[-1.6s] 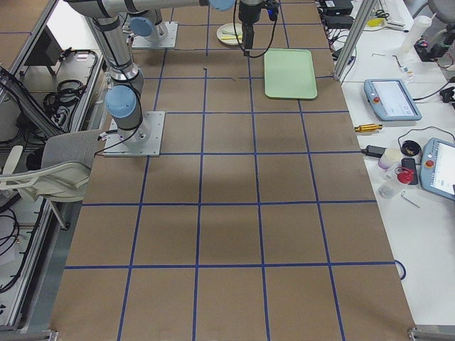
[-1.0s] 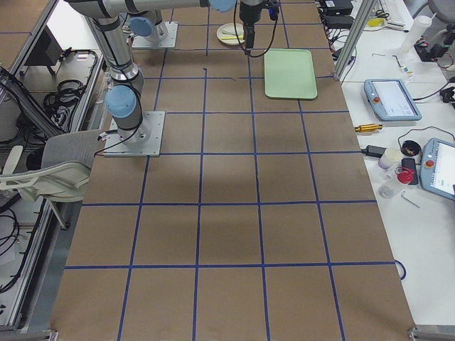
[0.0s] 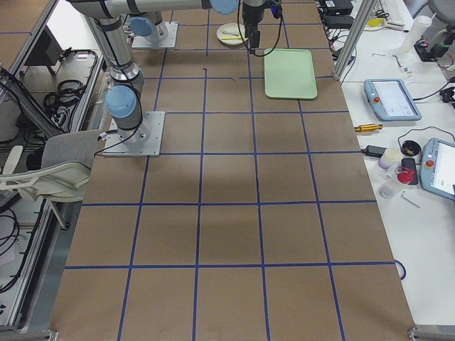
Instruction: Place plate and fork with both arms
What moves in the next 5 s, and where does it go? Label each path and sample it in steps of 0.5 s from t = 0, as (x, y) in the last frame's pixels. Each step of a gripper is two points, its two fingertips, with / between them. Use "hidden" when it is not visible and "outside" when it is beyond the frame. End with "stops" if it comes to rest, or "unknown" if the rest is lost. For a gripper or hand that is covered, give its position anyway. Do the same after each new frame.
robot's left gripper: outside outside outside outside outside outside outside outside outside outside/(237, 5) (230, 12)/(230, 19)

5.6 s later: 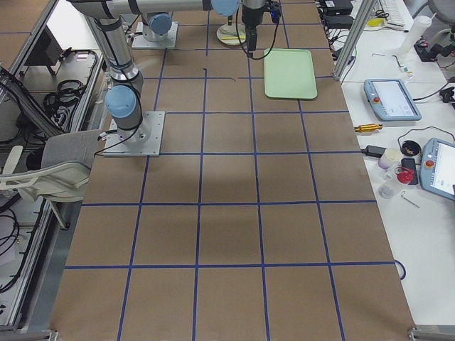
white round plate: (232, 34) (239, 34) (245, 35) (254, 39) (270, 54) (281, 64) (282, 66) stops
yellow fork: (232, 37) (239, 37) (245, 38) (254, 42) (270, 57) (280, 67) stops
pale green spoon: (232, 32) (238, 32) (245, 32) (253, 37) (268, 51) (279, 62) (281, 63) stops
robot's left gripper: (230, 20)/(230, 26) (231, 26)/(231, 27) (235, 25)/(236, 26) (250, 28)/(251, 28) (270, 42)/(271, 42) (278, 56)/(278, 57) (276, 51)/(278, 53) (260, 17)/(263, 25) outside/(246, 2) outside/(239, 0) outside/(238, 0)
robot's right gripper: (248, 43)/(250, 57) (248, 44)/(250, 57) (248, 44)/(250, 57) (248, 44)/(250, 57) (247, 44)/(249, 58) (247, 45)/(249, 58) (247, 45)/(249, 58) (247, 45)/(249, 58) (247, 45)/(249, 58) (250, 44)/(252, 57) (268, 42)/(271, 54)

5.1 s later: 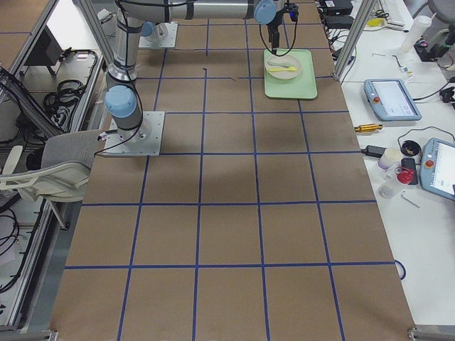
yellow fork: (282, 70) (282, 70) (282, 70) (282, 70) (282, 70) (283, 68) (285, 72) (289, 81) (288, 84) (287, 87) (287, 90)
robot's right gripper: (270, 43)/(273, 54) (282, 51)/(285, 61) (277, 62)/(280, 71) (275, 67)/(276, 72) (274, 68)/(276, 73) (275, 69)/(275, 72) (281, 64)/(281, 67) (283, 80)/(283, 83) (280, 87)/(280, 90) (278, 84)/(280, 91) (268, 54)/(271, 66)

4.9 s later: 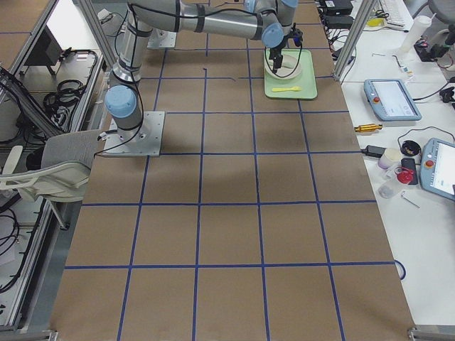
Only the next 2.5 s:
robot's right gripper: (271, 60)/(274, 72) (251, 34)/(255, 47) stops

